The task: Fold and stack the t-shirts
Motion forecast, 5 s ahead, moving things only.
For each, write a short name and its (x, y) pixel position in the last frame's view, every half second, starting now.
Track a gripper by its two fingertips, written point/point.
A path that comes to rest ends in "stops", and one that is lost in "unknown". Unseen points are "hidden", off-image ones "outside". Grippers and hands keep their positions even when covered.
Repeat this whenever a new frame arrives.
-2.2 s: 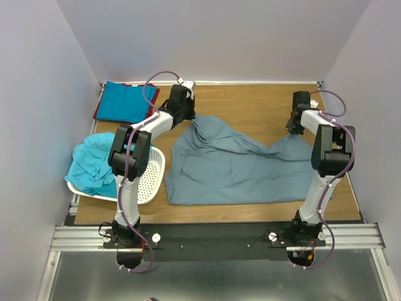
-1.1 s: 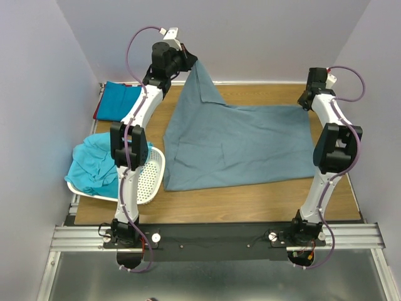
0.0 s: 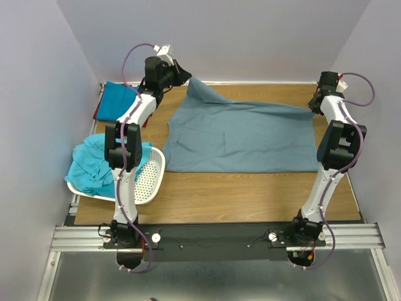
grey-blue t-shirt: (239, 135) (239, 142) (238, 145) (238, 146) (238, 146) (238, 146) (245, 146) (253, 147) stops
robot's left gripper: (190, 73)/(190, 73) (185, 96)/(185, 96) (182, 112)/(182, 112) (180, 122)/(180, 122) (167, 125)/(172, 124) (183, 129)/(189, 128) (194, 133)/(200, 133) (191, 135)/(200, 136) (184, 142)/(194, 142) (186, 137)/(194, 138) (190, 138)/(190, 138)
robot's right gripper: (314, 110)/(314, 110) (315, 120)/(315, 120) (314, 129)/(314, 129) (315, 137)/(315, 137) (303, 129)/(315, 138) (267, 141)/(280, 147) (281, 139)/(292, 148) (285, 142)/(297, 151) (267, 140)/(279, 147) (251, 146)/(264, 152) (238, 146)/(248, 149)

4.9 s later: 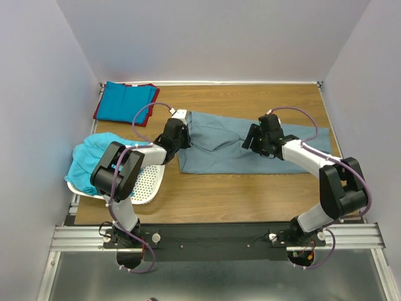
robot's left gripper: (189, 138)/(190, 138) (189, 135)/(189, 135) (189, 135)/(189, 135) (188, 134)/(188, 134) (188, 134)/(188, 134) (190, 132)/(190, 132) (194, 146)/(194, 146) (197, 154)/(197, 154) (197, 157)/(197, 157) (193, 153)/(201, 154) (201, 133)/(209, 133)
robot's right gripper: (243, 146)/(255, 150) (228, 148)/(235, 149) (219, 146)/(224, 147) (215, 146)/(220, 147) (218, 147)/(218, 147) (219, 143)/(219, 143) (229, 147)/(229, 147) (234, 154)/(234, 154) (235, 157)/(235, 157) (230, 157)/(245, 158) (245, 142)/(262, 145)

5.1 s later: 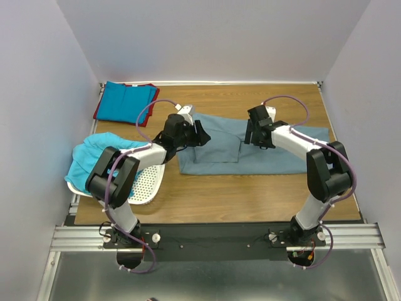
grey-blue t-shirt: (253, 148) (252, 149) (251, 151) (251, 153) (251, 153) (250, 154) stops
robot's left gripper: (202, 137)/(210, 137) (201, 144)/(209, 145) (199, 132)/(207, 133) (198, 116)/(207, 117) (207, 142)/(215, 143) (205, 141)/(214, 142) (202, 127)/(210, 128) (201, 131)/(210, 132) (199, 152)/(209, 154) (207, 139)/(216, 141) (204, 126)/(212, 127)
robot's right gripper: (250, 142)/(266, 144) (257, 143)/(273, 147) (255, 150)/(271, 155) (254, 150)/(271, 155) (257, 149)/(274, 153) (255, 150)/(271, 154) (250, 155)/(266, 159) (250, 157)/(266, 161) (250, 157)/(265, 161) (247, 157)/(262, 161) (242, 159)/(256, 163)

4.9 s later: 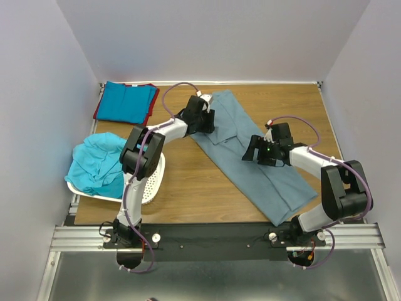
grey-blue t-shirt: (251, 157) (245, 156) (242, 156) (241, 155) (239, 153) (235, 152) (230, 152) stops
robot's left gripper: (204, 127)/(213, 129) (204, 118)/(213, 120) (204, 115)/(213, 116) (211, 121)/(220, 123) (213, 133)/(221, 134) (213, 126)/(221, 128) (212, 121)/(219, 123) (203, 111)/(212, 113) (199, 170)/(207, 173) (203, 196)/(210, 199) (200, 210)/(207, 212)
robot's right gripper: (243, 159)/(257, 162) (235, 157)/(249, 161) (232, 158)/(246, 161) (239, 167)/(254, 171) (236, 170)/(251, 173) (227, 172)/(242, 174) (223, 170)/(237, 173) (222, 169)/(237, 172) (241, 184)/(257, 187) (251, 203)/(265, 207) (255, 214)/(268, 217)

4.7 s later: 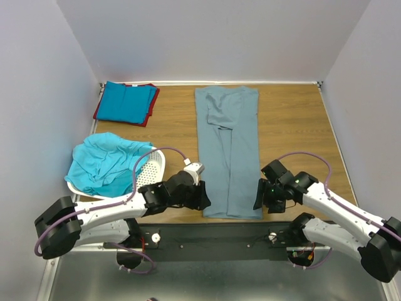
grey-blue t-shirt: (229, 152) (229, 152) (229, 152) (229, 152) (229, 152) (228, 151) (227, 145) (226, 137) (226, 131) (226, 129) (226, 126)
robot's left gripper: (203, 201)/(211, 204) (200, 211)/(207, 214) (201, 212)/(208, 214) (203, 212)/(208, 213) (205, 213)/(205, 213) (205, 211)/(205, 211) (211, 190)/(211, 190) (205, 165)/(205, 165) (206, 142)/(206, 142) (204, 135)/(204, 135) (201, 133)/(201, 133)
robot's right gripper: (254, 208)/(268, 211) (256, 215)/(267, 218) (259, 216)/(261, 217) (260, 216)/(260, 216) (260, 216)/(260, 216) (258, 211)/(258, 211) (254, 195)/(254, 195) (248, 167)/(248, 167) (247, 148)/(247, 148) (251, 138)/(251, 138) (249, 134)/(249, 134)

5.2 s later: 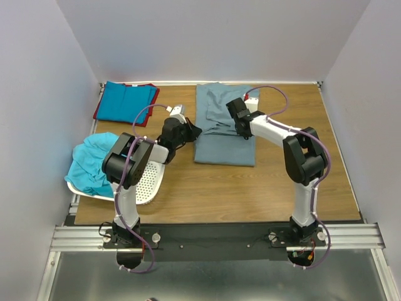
robot's left gripper: (200, 129)/(200, 129) (189, 124)/(197, 124) (187, 141)/(194, 141) (187, 148)/(194, 148) (188, 149)/(195, 150) (190, 152)/(196, 153) (192, 155)/(197, 155) (194, 157)/(198, 157) (195, 158)/(195, 158) (195, 161)/(195, 161) (195, 157)/(195, 157)
robot's right gripper: (248, 132)/(249, 132) (242, 120)/(260, 123) (244, 148)/(258, 151) (246, 158)/(256, 161) (249, 162)/(253, 163) (251, 166)/(251, 166) (251, 165)/(251, 165) (251, 165)/(251, 165) (251, 165)/(251, 165) (251, 164)/(251, 164) (255, 152)/(255, 152)

